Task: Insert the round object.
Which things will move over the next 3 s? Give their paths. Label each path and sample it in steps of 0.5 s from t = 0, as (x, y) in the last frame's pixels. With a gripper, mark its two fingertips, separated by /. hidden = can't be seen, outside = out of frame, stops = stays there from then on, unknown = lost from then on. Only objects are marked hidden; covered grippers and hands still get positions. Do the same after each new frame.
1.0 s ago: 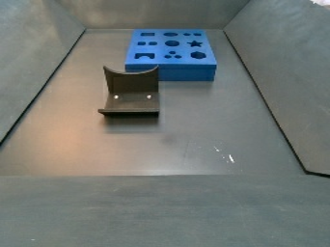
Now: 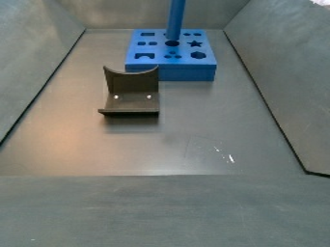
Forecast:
blue round peg: (176, 18) (175, 22) (177, 23) (176, 23) (174, 23) stops
robot gripper: outside (170, 2)/(186, 3) (169, 10)/(186, 12) (169, 11)/(186, 13) (166, 11)/(184, 13) (165, 12)/(182, 14) (164, 13)/(182, 15)

